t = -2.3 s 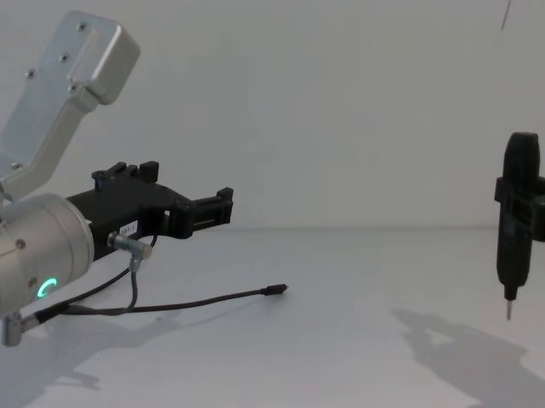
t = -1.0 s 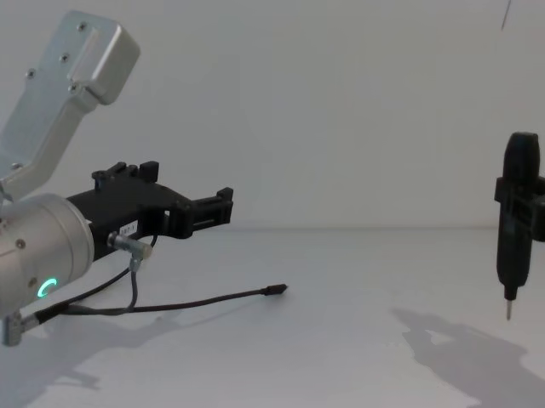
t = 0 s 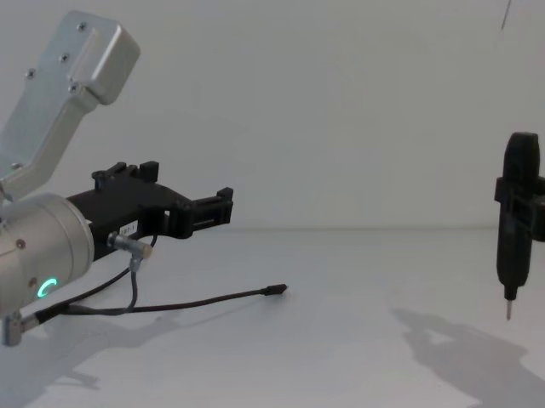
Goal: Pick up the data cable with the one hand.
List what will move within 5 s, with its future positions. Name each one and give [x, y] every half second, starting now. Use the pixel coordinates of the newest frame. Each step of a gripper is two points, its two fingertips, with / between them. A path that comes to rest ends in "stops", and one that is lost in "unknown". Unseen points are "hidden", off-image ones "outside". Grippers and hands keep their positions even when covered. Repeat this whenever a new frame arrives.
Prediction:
left gripper: [227, 206]/[152, 173] [227, 206]/[152, 173] [227, 206]/[152, 173] [232, 222]/[160, 187] [216, 259]/[154, 224] [193, 270]/[134, 246] [202, 289]/[146, 261] [211, 308]/[159, 277] [214, 321]/[166, 291] [206, 322]/[175, 301] [193, 314]/[186, 309]

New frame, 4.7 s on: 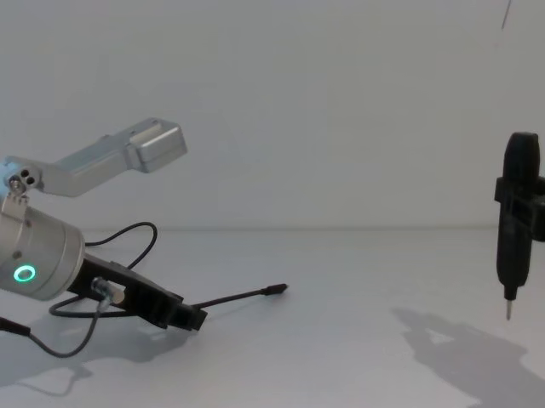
black data cable: [145, 286] [135, 284] [131, 284] [147, 287] [182, 293] [220, 307] [244, 319] [239, 309] [223, 290] [216, 280] [214, 277]
black voltage tester pen: [517, 217] [518, 216] [519, 207] [511, 173] [490, 122] [468, 106] [478, 124] [496, 124] [508, 106] [495, 108] [476, 117]
left gripper: [202, 320]/[180, 305] [190, 313]/[183, 308] [182, 309]/[175, 302] [191, 308]/[184, 300] [218, 318]/[212, 307] [252, 332]/[247, 320] [274, 345]/[270, 331] [270, 332]/[266, 319] [256, 304]/[252, 292] [251, 292]/[247, 280] [250, 289]/[245, 277]
right gripper: [502, 190]/[522, 187] [502, 190]/[522, 187] [504, 180]/[525, 177] [501, 143]/[521, 143] [486, 87]/[505, 90] [467, 67]/[486, 71] [473, 85]/[492, 88] [490, 84]/[510, 87] [503, 65]/[524, 69] [489, 70]/[509, 73] [470, 80]/[489, 83]

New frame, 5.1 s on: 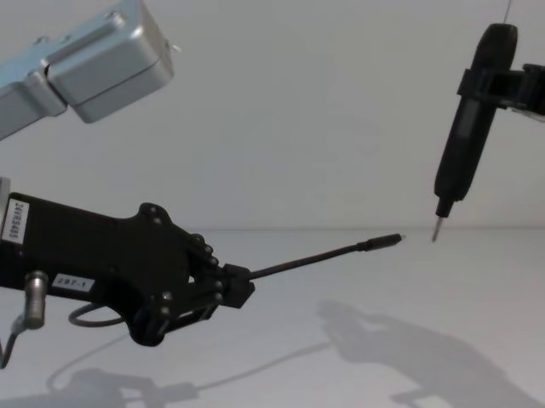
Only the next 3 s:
black voltage tester pen: [473, 119] [453, 111] [442, 106] [442, 107] [443, 112] [442, 116] [443, 117]
right gripper: [466, 82]/[485, 85] [446, 73]/[466, 75] [435, 67]/[455, 70] [435, 69]/[455, 71] [436, 74]/[455, 77] [435, 78]/[455, 80] [436, 80]/[456, 82]

